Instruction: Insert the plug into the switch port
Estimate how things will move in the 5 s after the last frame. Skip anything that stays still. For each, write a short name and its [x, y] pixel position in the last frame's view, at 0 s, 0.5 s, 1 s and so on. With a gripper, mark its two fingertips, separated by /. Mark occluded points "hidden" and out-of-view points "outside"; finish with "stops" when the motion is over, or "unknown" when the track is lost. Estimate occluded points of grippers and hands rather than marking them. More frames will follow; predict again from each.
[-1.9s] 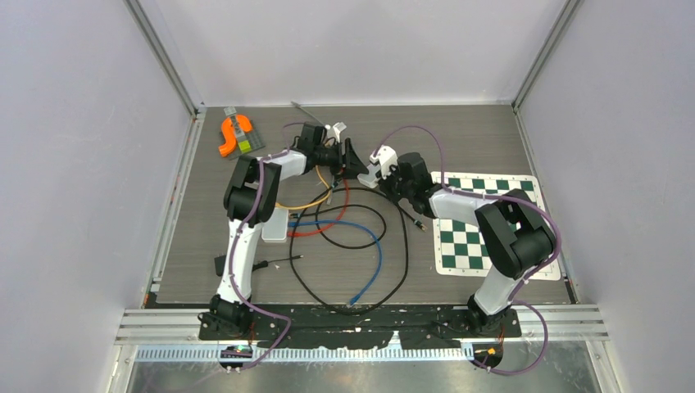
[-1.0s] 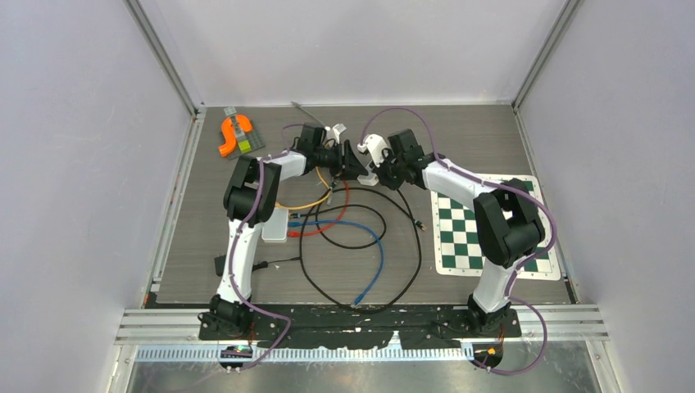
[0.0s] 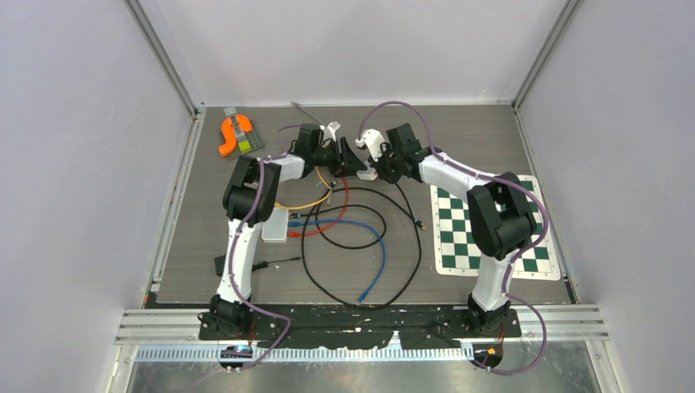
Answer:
white network switch: [368, 170] [367, 168] [366, 165] [372, 152] [373, 150] [373, 147] [374, 146] [375, 147] [370, 147] [367, 151] [372, 153]
robot's left gripper: [364, 173]/[369, 168] [361, 171]/[367, 167] [354, 161]/[366, 154] [351, 168]/[365, 161] [350, 158]/[366, 144] [364, 152]/[369, 146] [366, 155]/[368, 151] [369, 156]/[371, 152] [365, 158]/[367, 154] [363, 162]/[366, 159] [370, 165]/[373, 163]

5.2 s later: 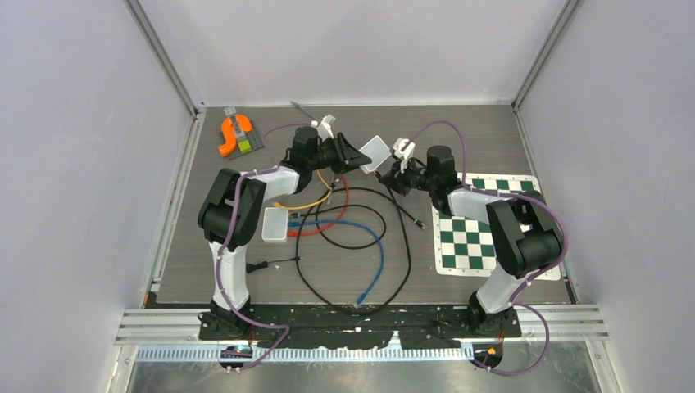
white network switch: [374, 154] [378, 146] [383, 142] [386, 154] [390, 156] stops
robot's left gripper: [370, 165]/[373, 162] [370, 178]/[379, 169] [351, 180]/[362, 170] [306, 177]/[324, 167] [283, 179]/[308, 169] [289, 171]/[309, 160] [304, 143]/[319, 134] [332, 161]/[347, 154] [328, 163]/[343, 157] [333, 174]/[340, 172] [318, 176]/[329, 173]
robot's right gripper: [379, 178]/[380, 177] [382, 160]/[383, 159] [396, 156]/[397, 156] [399, 166]/[399, 165] [399, 170]/[403, 167] [401, 163]/[411, 158] [390, 174]/[400, 170] [391, 165]/[401, 161] [393, 163]/[403, 159] [392, 163]/[402, 159] [372, 157]/[382, 157]

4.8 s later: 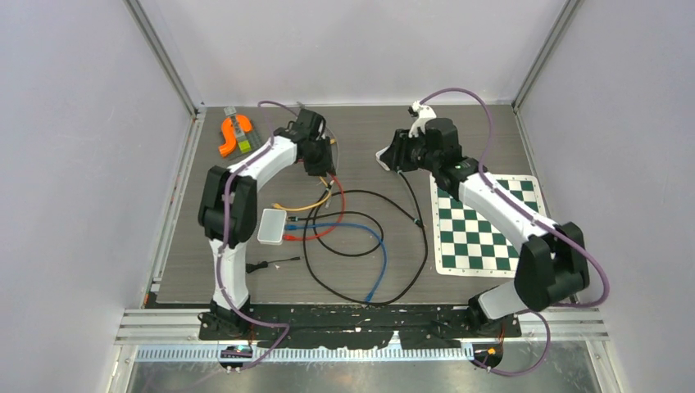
gray network cable: [332, 147] [332, 147] [332, 147] [332, 147] [332, 147] [332, 147] [334, 147] [341, 104] [344, 115] [361, 149] [367, 185]
robot's left gripper: [326, 174]/[334, 172] [294, 176]/[320, 170] [274, 198]/[304, 196] [274, 209]/[303, 210] [273, 208]/[302, 209] [270, 211]/[299, 212] [272, 214]/[299, 215] [275, 216]/[301, 215] [257, 190]/[282, 184] [260, 160]/[276, 148] [283, 163]/[298, 151]
robot's right gripper: [381, 158]/[391, 157] [357, 161]/[367, 163] [339, 161]/[348, 165] [334, 162]/[341, 166] [340, 158]/[345, 160] [335, 163]/[340, 165] [342, 163]/[343, 163] [347, 111]/[348, 111] [350, 121]/[351, 120] [380, 174]/[381, 173] [383, 200]/[384, 200]

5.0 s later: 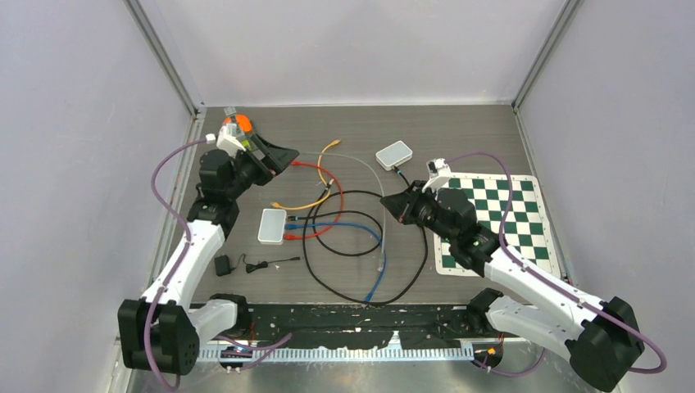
gray network cable: [367, 185] [371, 189] [373, 193] [373, 198] [364, 199] [369, 200] [375, 187] [385, 171] [387, 175] [377, 193] [378, 193]
robot's left gripper: [281, 163]/[296, 151] [308, 167]/[322, 155] [320, 165]/[331, 152] [331, 155]/[331, 154] [339, 149]/[339, 148] [346, 149]/[347, 148] [337, 141]/[341, 138] [298, 140]/[306, 137] [295, 145]/[298, 140] [292, 168]/[301, 161] [296, 169]/[301, 163]
robot's right gripper: [383, 199]/[384, 199] [386, 204]/[386, 204] [387, 210]/[387, 210] [387, 216]/[387, 216] [380, 174]/[392, 170] [347, 176]/[357, 165] [352, 156]/[353, 155] [360, 142]/[360, 142] [360, 151]/[360, 151] [350, 170]/[350, 170] [349, 173]/[349, 172]

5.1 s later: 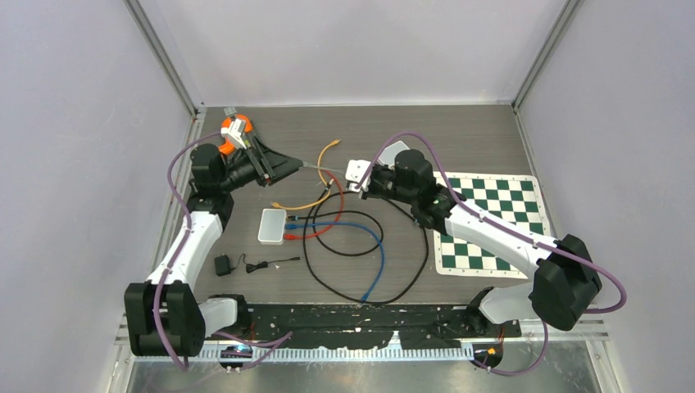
gray network cable: [378, 193] [378, 193] [377, 194] [374, 192] [371, 188] [368, 177] [388, 174] [417, 196] [432, 209] [436, 202] [433, 199]
robot's left gripper: [297, 167]/[301, 161] [300, 162]/[301, 161] [301, 168]/[302, 167] [301, 175]/[302, 174] [301, 174]/[302, 173] [299, 167]/[301, 161] [289, 152]/[295, 147] [301, 163]/[314, 156] [341, 144]/[349, 135] [348, 153]/[355, 143] [341, 163]/[350, 155]
robot's right gripper: [348, 174]/[348, 173] [348, 177]/[348, 176] [326, 178]/[329, 163] [306, 186]/[307, 179] [306, 183]/[306, 179] [304, 170]/[304, 167] [334, 114]/[335, 112] [393, 144]/[395, 143] [419, 158]/[421, 157] [422, 146]/[424, 145] [407, 142]/[409, 141]

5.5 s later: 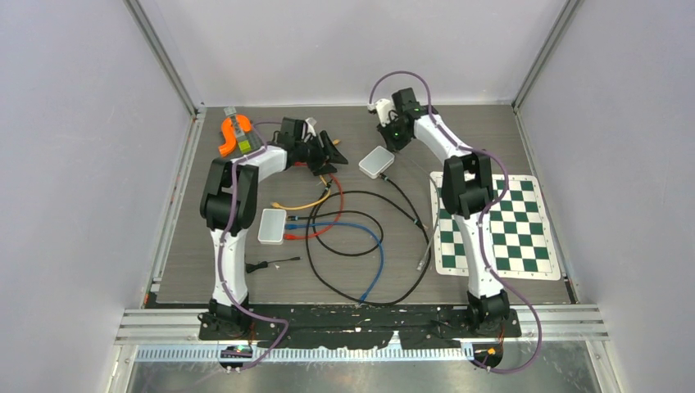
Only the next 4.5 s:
white network switch: [376, 162] [359, 172] stops
gray network cable: [430, 195] [426, 200] [431, 207] [418, 223] [415, 233] [415, 234] [414, 235] stops
robot's right gripper: [390, 151]/[391, 149] [381, 158]/[382, 156] [387, 165]/[388, 163] [377, 177]/[378, 176] [375, 182]/[377, 181] [376, 182]/[378, 180] [378, 176]/[380, 175] [379, 179]/[380, 178] [376, 182]/[377, 181] [375, 185]/[377, 184]

